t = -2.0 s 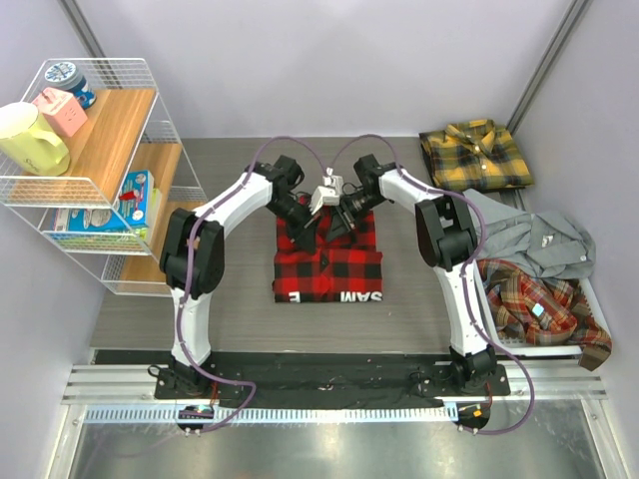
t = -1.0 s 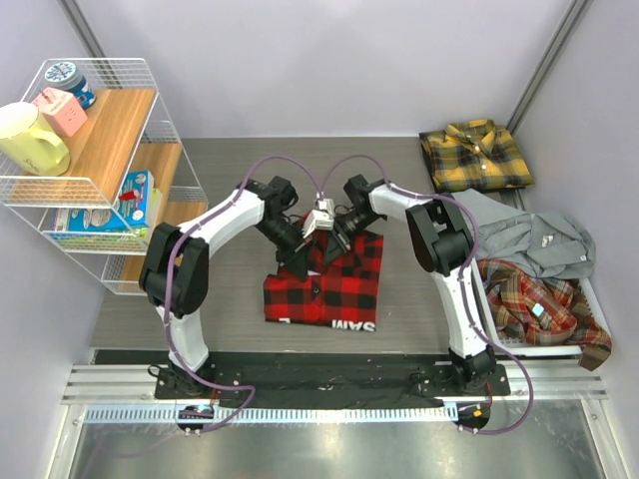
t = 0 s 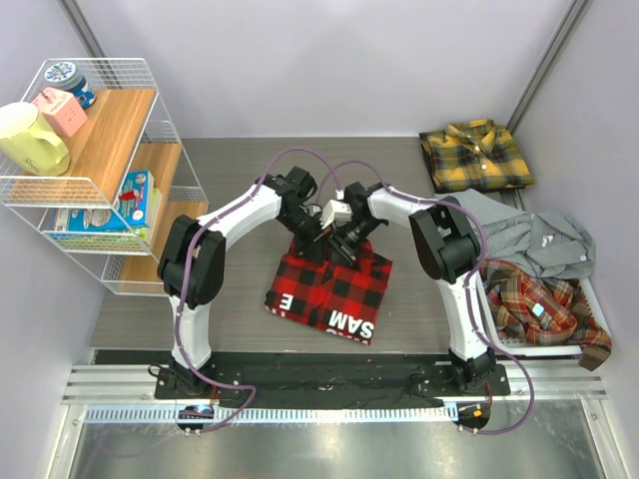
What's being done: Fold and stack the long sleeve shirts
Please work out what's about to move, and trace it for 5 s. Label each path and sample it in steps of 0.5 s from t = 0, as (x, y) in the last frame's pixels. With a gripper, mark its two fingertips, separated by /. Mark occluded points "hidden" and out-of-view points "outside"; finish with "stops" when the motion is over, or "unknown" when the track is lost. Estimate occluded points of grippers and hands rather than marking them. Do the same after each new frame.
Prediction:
robot's left gripper: (324, 264)/(324, 264) (326, 262)/(326, 262) (330, 256)/(330, 256) (333, 245)/(333, 245) (333, 238)/(335, 245) (303, 237)/(309, 246) (306, 247)/(311, 255) (308, 248)/(311, 256) (291, 259)/(296, 264) (297, 255)/(299, 257) (297, 248)/(301, 252)
robot's right gripper: (331, 277)/(332, 275) (332, 234)/(334, 232) (332, 246)/(334, 245) (334, 249)/(335, 247) (335, 254)/(336, 252) (325, 267)/(325, 264) (332, 258)/(332, 254) (338, 258)/(339, 255) (336, 258)/(336, 254) (336, 253)/(336, 249) (341, 237)/(342, 234)

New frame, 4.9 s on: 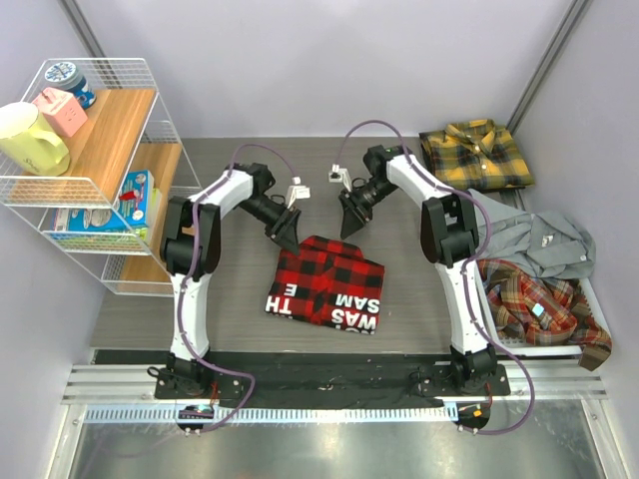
red and black plaid shirt: (326, 285) (326, 285) (326, 285) (326, 285) (327, 281) (327, 274) (327, 273) (327, 273) (325, 265) (321, 245) (321, 243)
robot's left gripper: (297, 251)/(301, 254) (321, 239)/(323, 250) (329, 252)/(329, 262) (329, 260)/(329, 260) (332, 246)/(332, 246) (329, 234)/(329, 237) (298, 217)/(302, 227) (296, 234)/(298, 240) (291, 230)/(291, 230) (288, 222)/(288, 222) (272, 204)/(287, 211)
robot's right gripper: (340, 238)/(341, 235) (335, 243)/(337, 242) (335, 245)/(336, 244) (335, 245)/(336, 244) (335, 245)/(336, 244) (336, 241)/(338, 239) (364, 231)/(370, 225) (366, 246)/(370, 241) (367, 233)/(367, 233) (363, 217)/(364, 217) (361, 198)/(372, 193)

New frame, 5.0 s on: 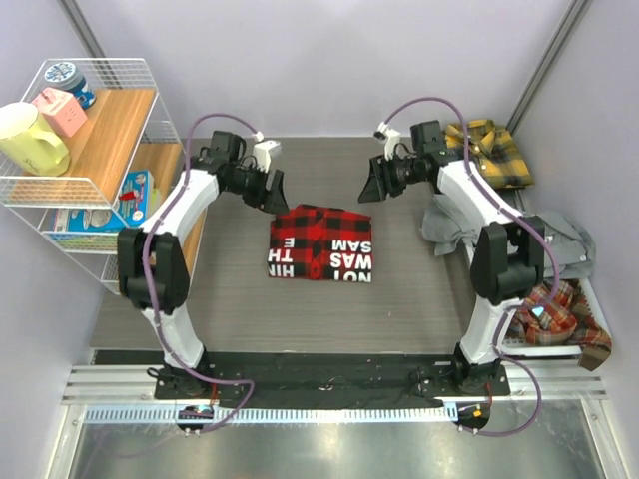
red and black plaid shirt: (321, 243) (321, 243) (321, 243) (330, 249) (342, 257) (342, 257) (334, 241) (304, 181) (323, 207) (347, 240) (352, 246)
robot's left gripper: (277, 206)/(291, 213) (294, 257)/(304, 254) (285, 243)/(295, 240) (295, 225)/(303, 223) (290, 244)/(302, 244) (303, 220)/(313, 218) (321, 243)/(327, 240) (309, 183)/(310, 184) (333, 210)/(333, 212) (352, 266)/(350, 277) (323, 249)/(328, 265)
robot's right gripper: (358, 201)/(367, 197) (338, 257)/(341, 257) (345, 232)/(349, 233) (340, 218)/(345, 218) (337, 227)/(342, 221) (345, 231)/(350, 223) (344, 246)/(349, 240) (348, 234)/(357, 227) (382, 225)/(394, 226) (392, 233)/(403, 235) (377, 214)/(385, 210)

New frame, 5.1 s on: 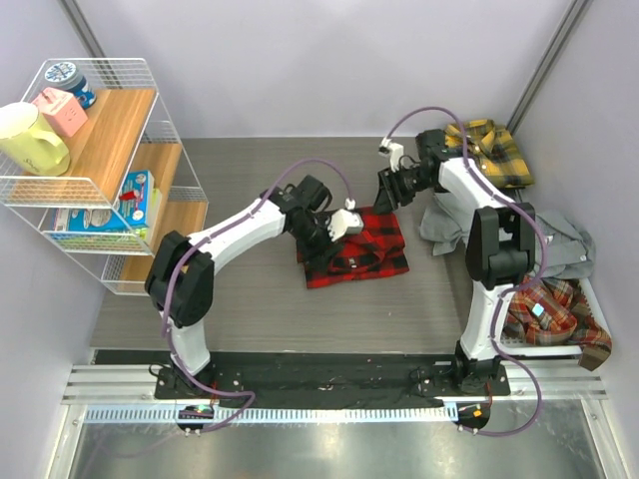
red and black plaid shirt: (352, 246) (352, 248) (350, 243) (343, 256) (338, 255) (338, 255) (338, 255) (337, 254) (330, 244) stops
robot's left gripper: (322, 261)/(326, 273) (305, 254)/(312, 261) (277, 224)/(292, 229) (304, 260)/(316, 260) (292, 205)/(305, 205) (281, 234)/(295, 236) (284, 244)/(293, 244) (285, 243)/(285, 243) (277, 239)/(278, 239) (275, 187)/(297, 205) (338, 241)/(343, 274)
robot's right gripper: (374, 213)/(380, 209) (375, 268)/(379, 265) (353, 229)/(357, 225) (364, 264)/(366, 261) (338, 240)/(343, 236) (369, 223)/(381, 217) (376, 233)/(382, 229) (376, 222)/(376, 222) (370, 215)/(371, 215) (368, 177)/(390, 167) (370, 216)/(391, 221)

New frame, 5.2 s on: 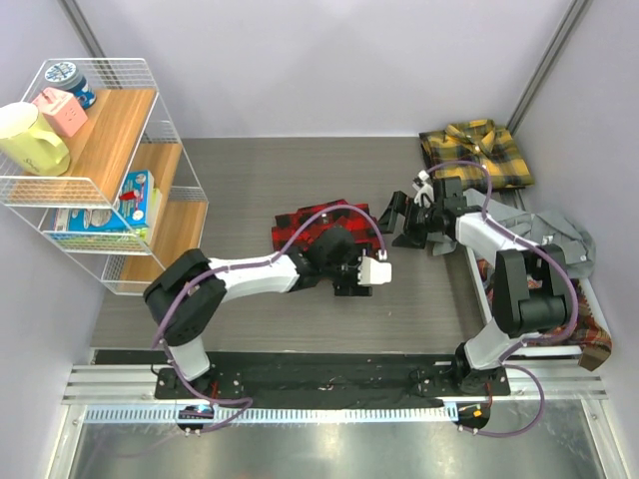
red and black plaid shirt: (327, 241) (325, 239) (322, 236) (322, 235) (323, 231) (362, 202) (401, 173) (425, 153) (432, 144) (438, 134) (453, 134)
robot's left gripper: (361, 259)/(360, 286) (369, 259)/(369, 265) (363, 246)/(364, 248) (360, 243)/(361, 244) (356, 234)/(356, 235) (316, 202)/(337, 227) (295, 219)/(316, 242) (289, 221)/(312, 243) (285, 222)/(308, 245) stops
robot's right gripper: (372, 232)/(392, 243) (372, 236)/(392, 252) (370, 234)/(387, 253) (355, 223)/(366, 243) (346, 209)/(352, 223) (353, 187)/(354, 187) (413, 132)/(413, 132) (437, 116)/(437, 116) (440, 111)/(440, 111) (450, 98)/(450, 98) (473, 96)/(473, 96)

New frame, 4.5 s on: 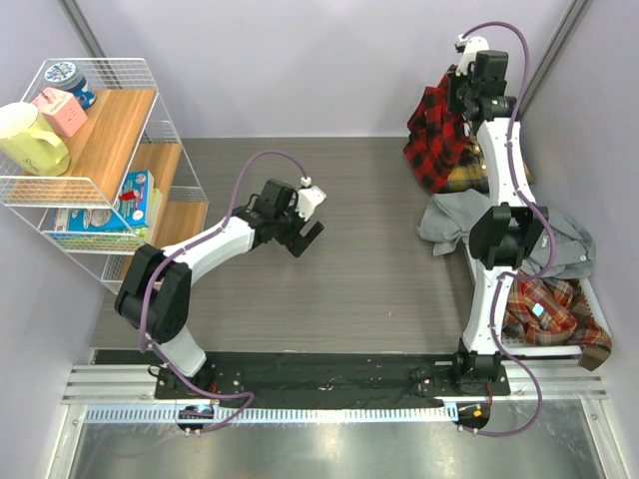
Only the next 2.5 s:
red and black plaid shirt: (438, 134) (453, 134) (462, 139) (464, 147) (467, 149) (471, 149)
robot's left gripper: (284, 223)/(307, 245) (283, 223)/(305, 246) (284, 222)/(306, 244) (286, 218)/(307, 240) (282, 180)/(308, 196) (268, 177)/(298, 185)
robot's right gripper: (450, 98)/(450, 98) (473, 96)/(473, 96) (493, 106)/(493, 106) (497, 130)/(511, 127) (497, 111)/(531, 105) (398, 147)/(428, 140)

